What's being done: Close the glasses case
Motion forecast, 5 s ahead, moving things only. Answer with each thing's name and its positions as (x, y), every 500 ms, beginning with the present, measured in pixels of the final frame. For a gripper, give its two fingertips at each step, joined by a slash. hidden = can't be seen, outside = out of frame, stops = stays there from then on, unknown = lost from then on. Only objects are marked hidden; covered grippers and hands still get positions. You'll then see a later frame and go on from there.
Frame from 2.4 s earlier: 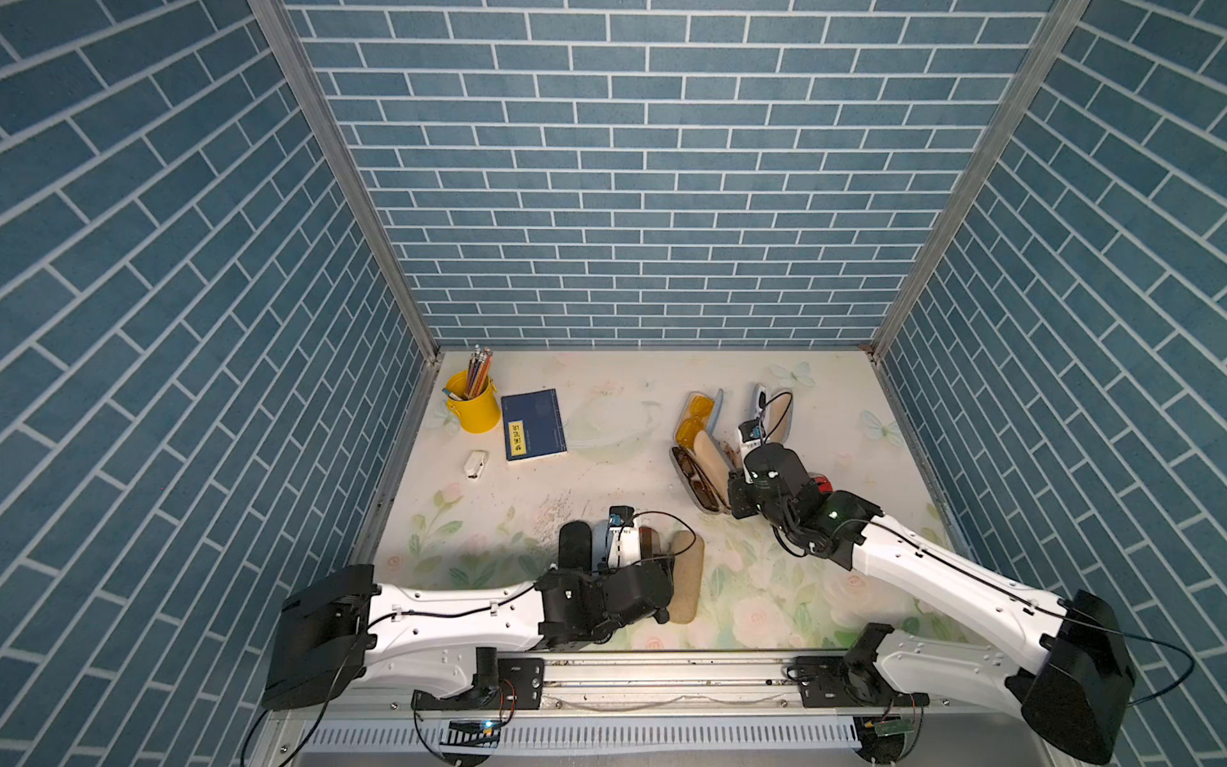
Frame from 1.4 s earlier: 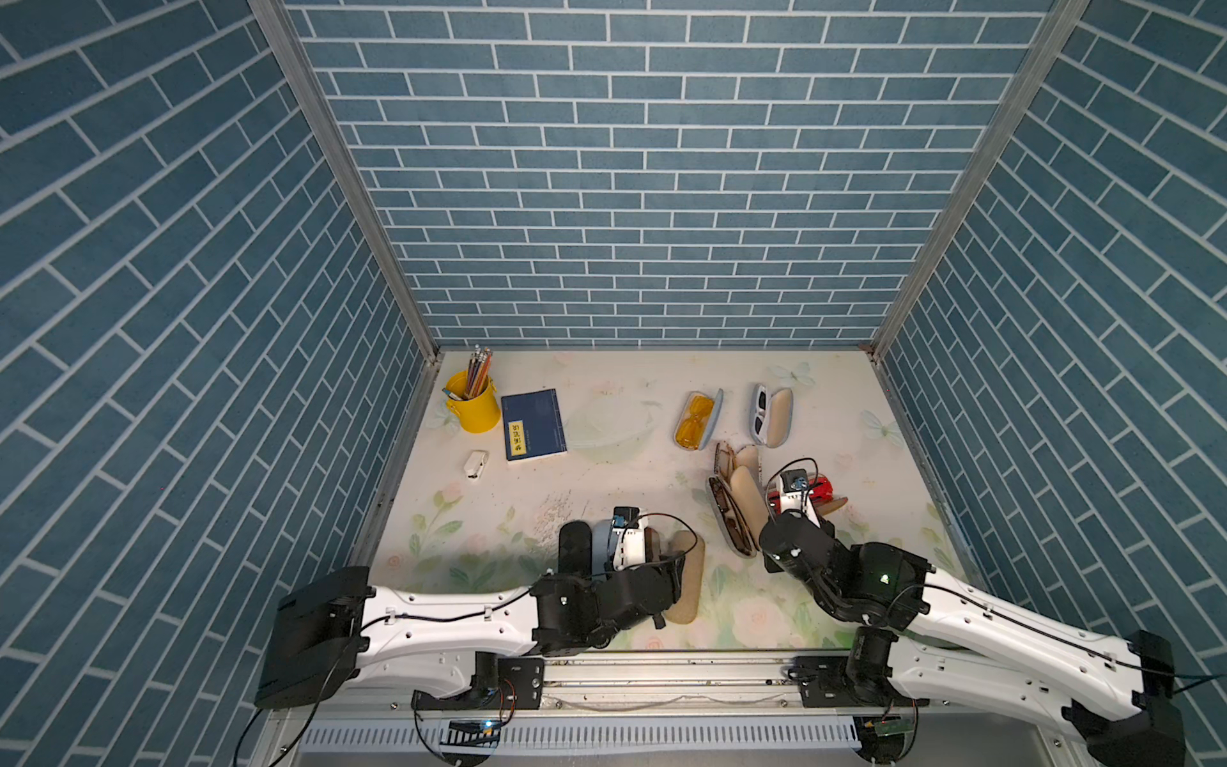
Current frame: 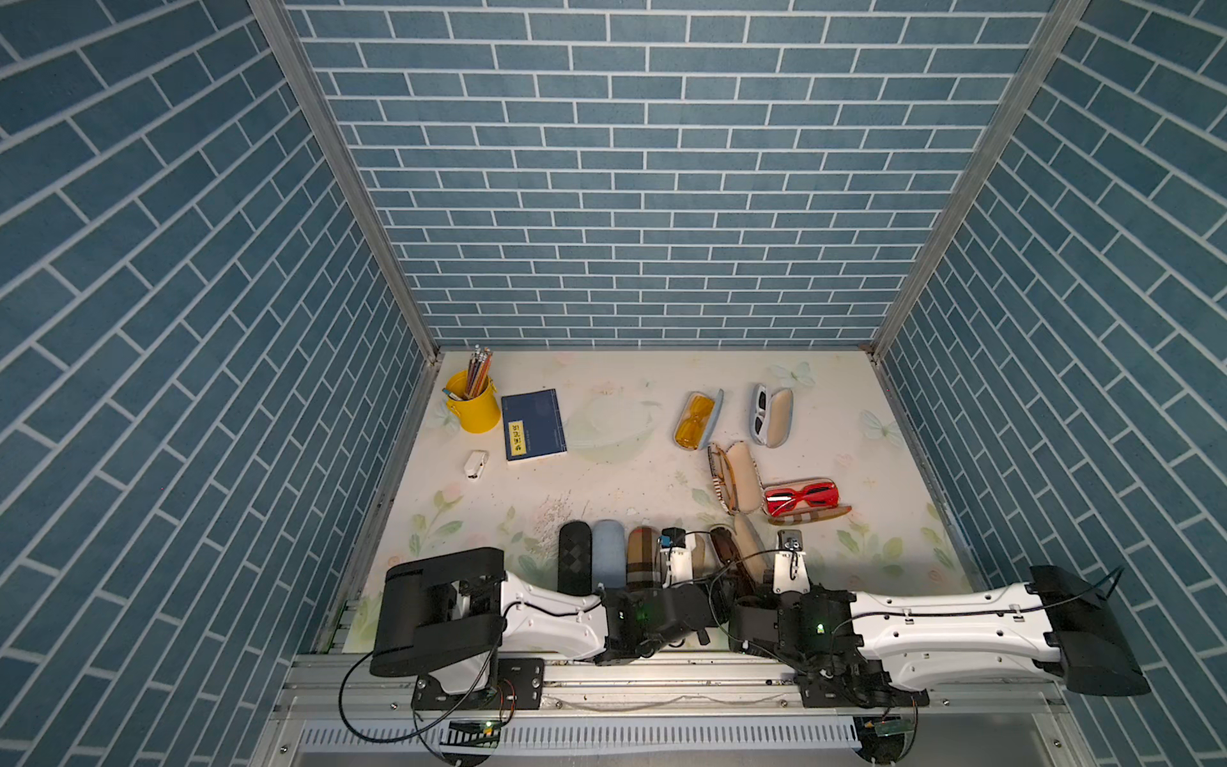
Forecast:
robot's left gripper: (712, 583)/(738, 582) (716, 578)/(740, 577) (722, 580)/(741, 579) (718, 576)/(734, 576) (719, 573)/(730, 572) (721, 572)/(729, 571) (721, 571)/(729, 571) (722, 572)/(730, 571) (723, 572)/(730, 571) (726, 569)/(733, 569) (706, 545)/(727, 546)
robot's right gripper: (768, 574)/(782, 574) (755, 564)/(774, 565) (764, 555)/(781, 554) (757, 541)/(774, 541) (755, 546)/(763, 545) (747, 548)/(751, 548) (767, 535)/(776, 536) (761, 542)/(767, 542) (751, 540)/(752, 540) (735, 562)/(736, 561) (744, 548)/(761, 549)

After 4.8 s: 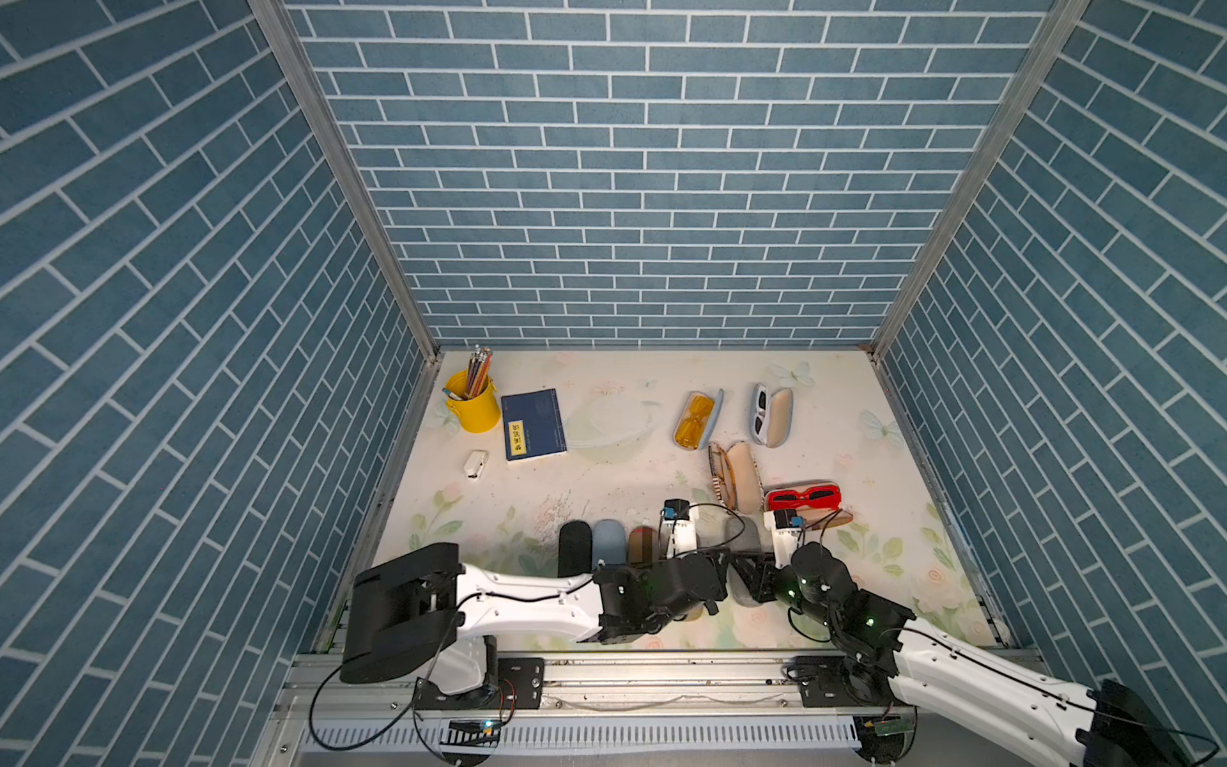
gray glasses case: (744, 562) (744, 560) (727, 572) stops
robot's left gripper: (719, 553)/(729, 553) (696, 544)/(721, 546) (661, 532)/(699, 534) (660, 537)/(699, 541) (667, 527)/(706, 528) (699, 494)/(730, 493) (704, 488)/(726, 487) (685, 497)/(699, 497) (681, 499)/(694, 499) stops
robot's right gripper: (732, 557)/(739, 557) (746, 553)/(767, 556) (730, 564)/(746, 565) (718, 560)/(732, 563) (748, 513)/(772, 520) (773, 501)/(798, 510) (766, 503)/(790, 510) (763, 500)/(785, 505) (741, 504)/(761, 507) (732, 485)/(752, 487) (717, 476)/(734, 478)

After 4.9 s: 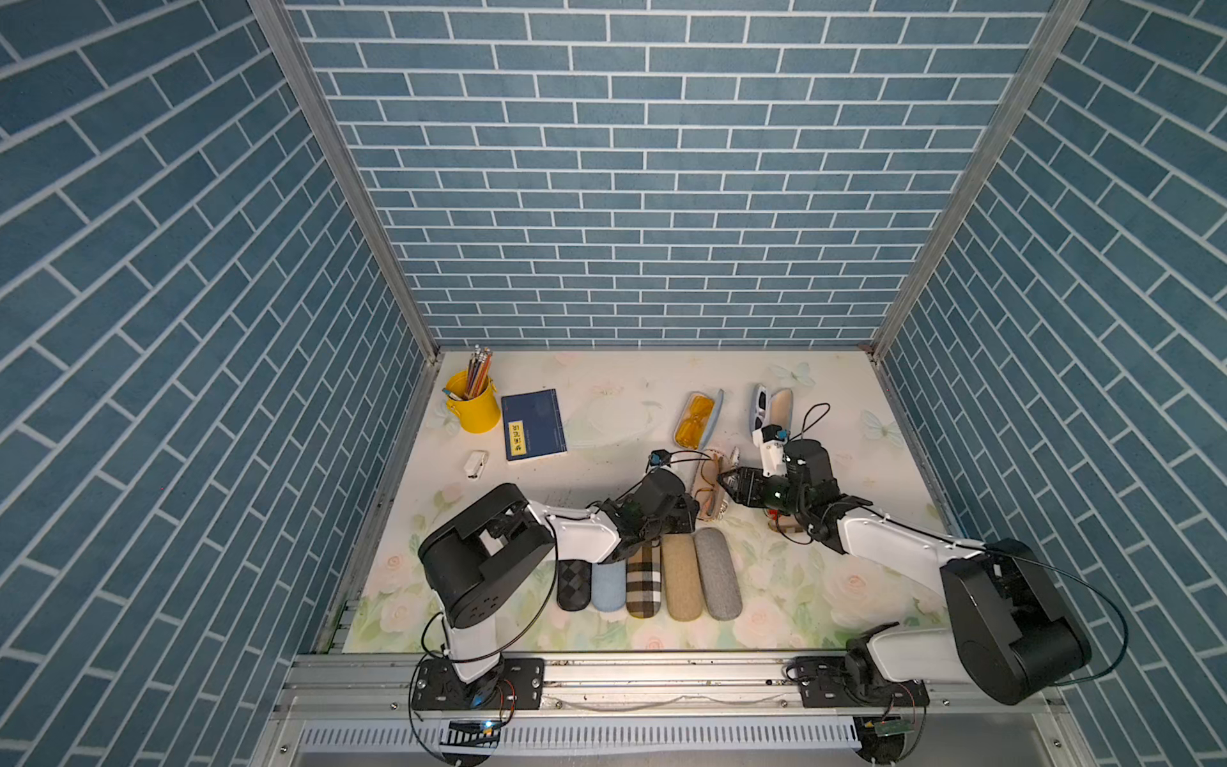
newspaper-print glasses case: (715, 483) (711, 483) (709, 483) (705, 483) (702, 483) (702, 483) (700, 484) (689, 487) (663, 486) (625, 489) (591, 495)
robot's left gripper: (687, 506)/(699, 506) (685, 501)/(700, 501) (682, 491)/(697, 489) (679, 485)/(689, 484) (684, 482)/(689, 481) (683, 481)/(687, 480) (683, 481)/(685, 481) (678, 483)/(679, 483) (658, 491)/(659, 491) (613, 477)/(614, 477) (569, 494)/(569, 494)
robot's right gripper: (719, 477)/(737, 479) (714, 471)/(730, 472) (715, 471)/(727, 471) (713, 474)/(724, 473) (707, 473)/(718, 472) (705, 471)/(715, 470) (702, 472)/(712, 472) (692, 478)/(701, 476) (666, 482)/(675, 479) (624, 484)/(634, 481) (589, 497)/(599, 492)

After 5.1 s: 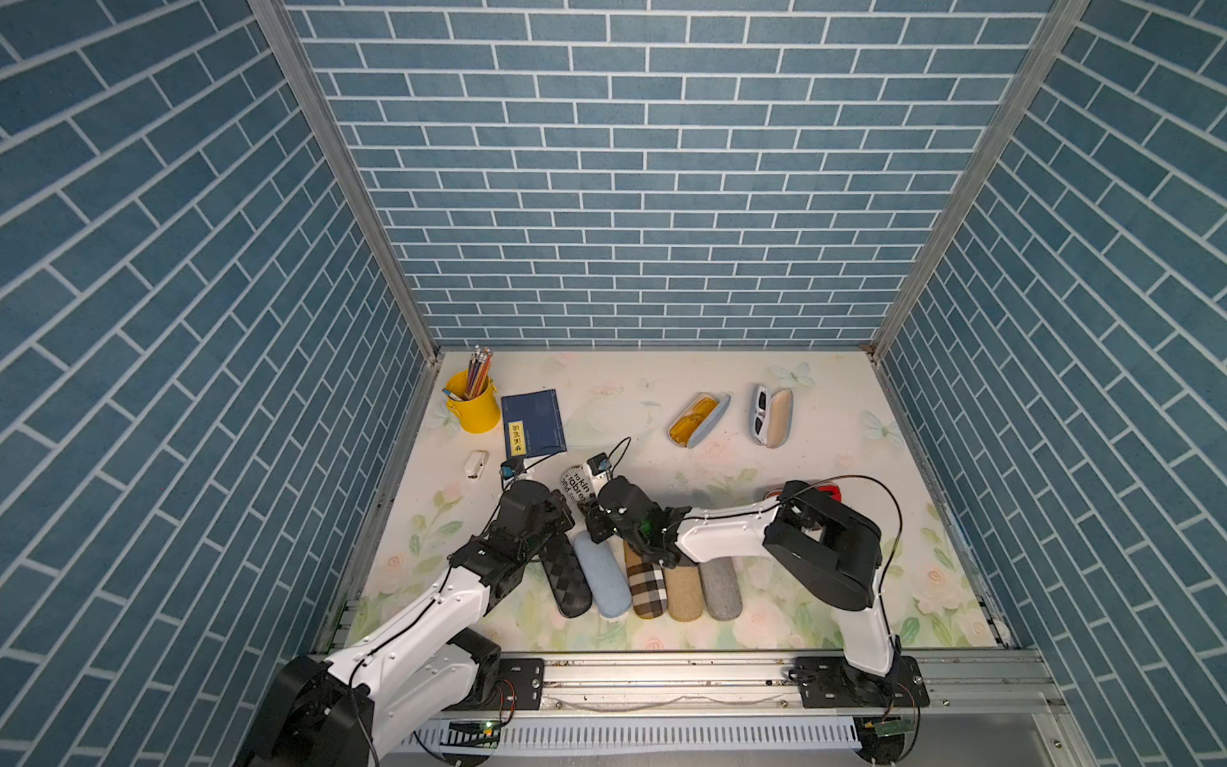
robot's left gripper: (563, 499)/(564, 498) (554, 502)/(555, 502) (561, 517)/(561, 517) (566, 514)/(567, 514) (554, 530)/(556, 529) (565, 550)/(570, 547) (558, 521)/(560, 520) (571, 486)/(572, 485) (565, 480)/(567, 479) (574, 431)/(598, 423) (606, 422)/(636, 417)
robot's right gripper: (583, 507)/(594, 502) (596, 525)/(611, 517) (623, 499)/(638, 492) (638, 491)/(652, 486) (633, 490)/(647, 486) (624, 475)/(638, 471) (621, 482)/(633, 478) (618, 507)/(629, 503) (620, 512)/(632, 506) (675, 447)/(693, 445) (698, 420)/(716, 424)

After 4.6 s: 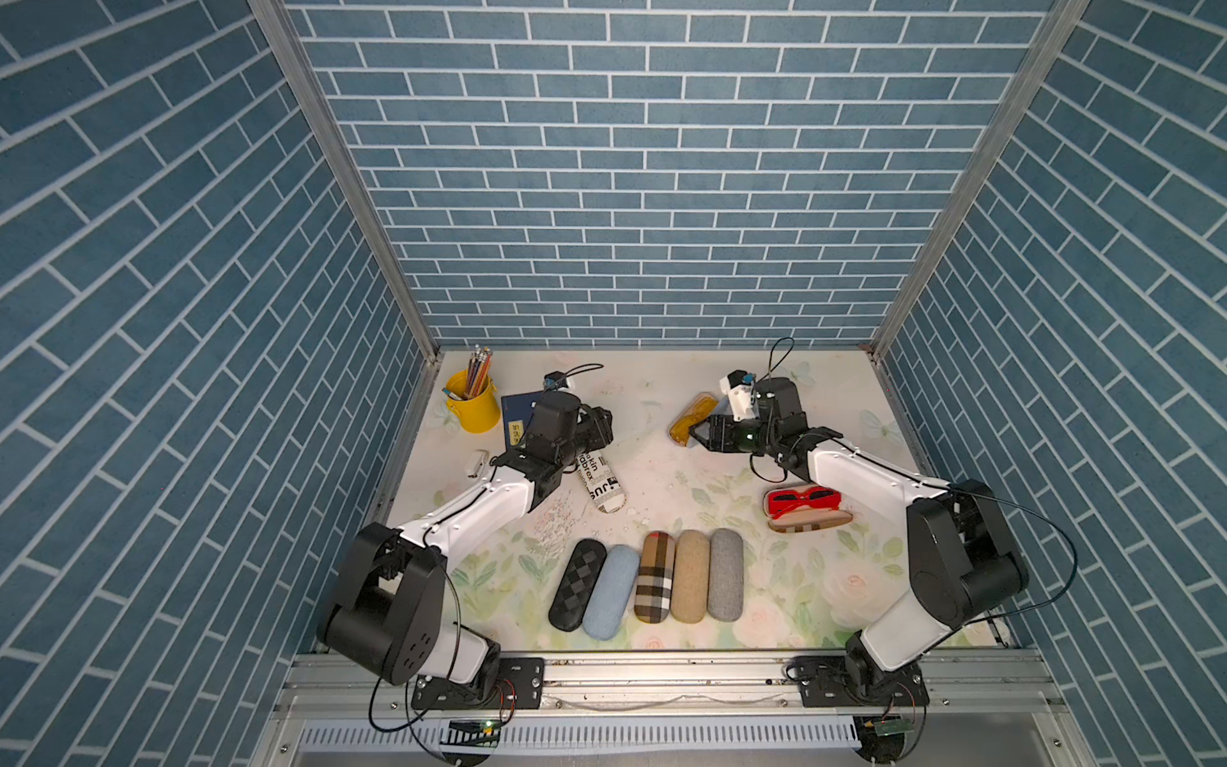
blue case with yellow glasses: (698, 418) (696, 418) (694, 420) (690, 422) (673, 439) (665, 451) (661, 456) (661, 460) stops
robot's left gripper: (586, 422)/(611, 415) (608, 422)/(637, 418) (608, 428)/(636, 425) (587, 442)/(614, 434) (556, 463)/(580, 453) (550, 477)/(566, 471) (564, 460)/(580, 455) (574, 464)/(590, 459) (565, 449)/(588, 441) (630, 397)/(645, 395) (650, 416)/(659, 416)
robot's right gripper: (689, 431)/(708, 431) (697, 421)/(715, 425) (700, 419)/(715, 421) (699, 426)/(712, 426) (685, 439)/(696, 438) (671, 451)/(682, 448) (668, 457)/(678, 453) (656, 464)/(666, 460) (661, 460)/(675, 454) (702, 490)/(713, 488) (698, 494)/(704, 493)

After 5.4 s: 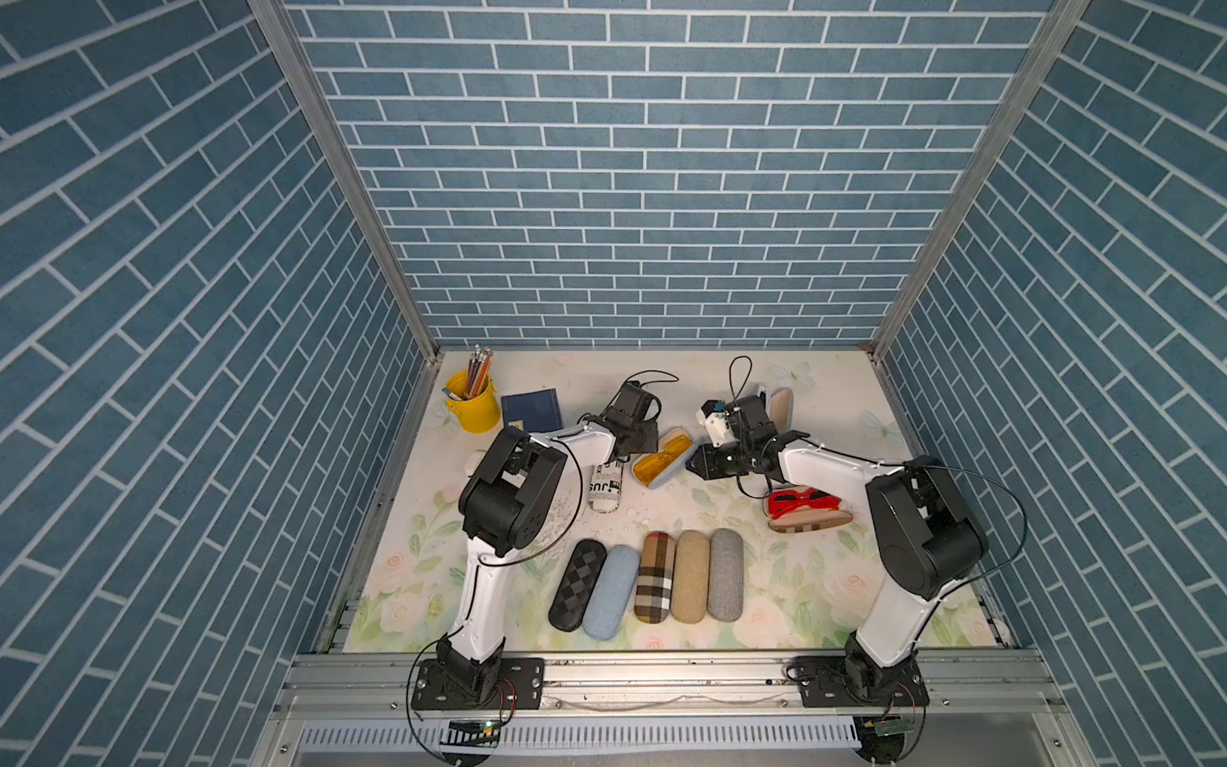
blue case with yellow glasses: (665, 458) (663, 457) (661, 456) (658, 456) (656, 456) (656, 456) (647, 460) (638, 463) stops
robot's left gripper: (644, 436)/(649, 436) (642, 431)/(646, 431) (644, 444)/(648, 444) (644, 450)/(646, 450) (644, 450)/(646, 450) (644, 451)/(645, 451) (638, 428)/(644, 427) (634, 432)/(641, 431) (632, 445)/(637, 444) (620, 453)/(625, 452) (626, 447)/(637, 447)
robot's right gripper: (688, 465)/(695, 464) (683, 451)/(690, 451) (683, 452)/(690, 451) (675, 454)/(683, 453) (667, 448)/(675, 447) (655, 451)/(664, 450) (646, 468)/(654, 467) (645, 466)/(655, 465) (645, 463)/(655, 462) (651, 458)/(661, 457) (659, 459)/(670, 458)

